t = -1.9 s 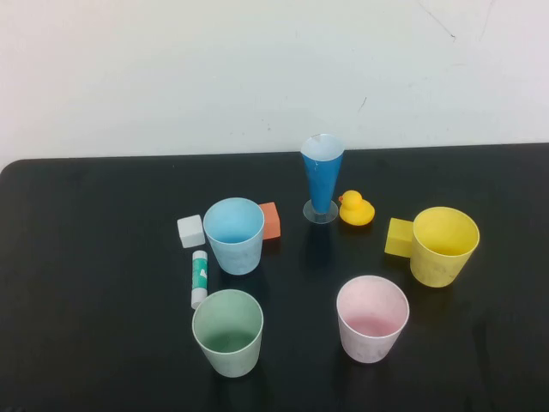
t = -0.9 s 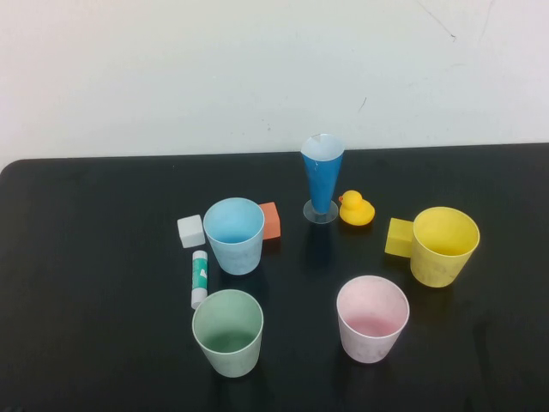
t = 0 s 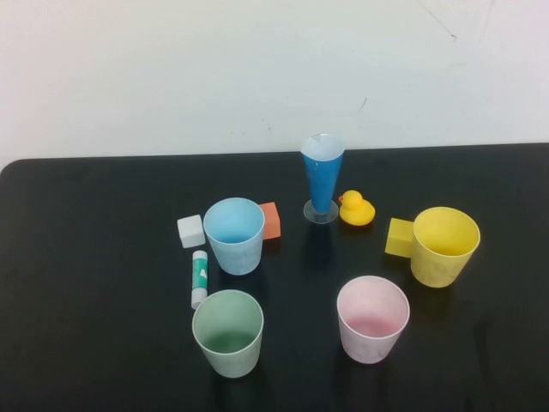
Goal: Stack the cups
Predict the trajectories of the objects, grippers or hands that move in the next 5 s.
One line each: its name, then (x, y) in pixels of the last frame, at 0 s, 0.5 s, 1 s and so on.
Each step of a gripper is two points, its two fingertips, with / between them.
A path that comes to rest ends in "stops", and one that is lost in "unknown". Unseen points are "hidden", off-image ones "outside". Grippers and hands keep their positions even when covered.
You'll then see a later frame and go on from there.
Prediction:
green cup: (228, 333) (228, 333) (228, 333) (228, 333) (228, 333) (251, 310) (239, 224) (230, 200) (233, 221) stops
robot's left gripper: outside outside (108, 239)/(108, 239) (173, 286)/(196, 291) (190, 301)/(223, 317) (228, 327)/(229, 327) (211, 164)/(211, 164) (214, 190)/(214, 190) (206, 149)/(214, 152) (77, 61)/(77, 61) (21, 285)/(21, 285)
robot's right gripper: outside outside outside outside outside outside outside outside outside outside (517, 222)/(534, 203)

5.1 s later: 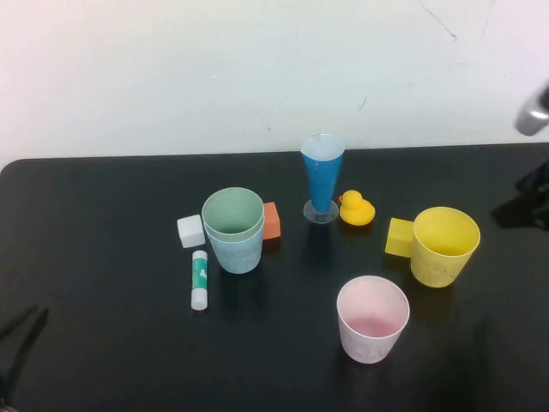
yellow cup: (444, 246) (445, 239) (428, 235) (395, 248) (378, 258) (360, 268) (309, 225) (245, 188) (242, 199) (238, 204) (233, 209)
pink cup: (372, 318) (372, 318) (372, 318) (369, 314) (360, 303) (351, 292) (302, 236) (241, 196) (240, 206) (237, 212) (234, 218)
robot's left gripper: (33, 309)/(34, 309) (23, 308)/(24, 308) (23, 307)/(24, 307) (20, 301)/(20, 301) (24, 307)/(24, 307) (26, 309)/(26, 310) (25, 306)/(25, 306) (26, 308)/(27, 308) (26, 308)/(27, 308) (22, 304)/(22, 304) outside
robot's right gripper: (497, 221)/(518, 198) (449, 243)/(465, 226) (422, 163)/(423, 161) (381, 253)/(382, 250) (369, 289)/(371, 278) (353, 307)/(356, 295) (276, 199)/(277, 194) (238, 177)/(239, 172) (231, 175)/(236, 151) (261, 43)/(269, 12) outside

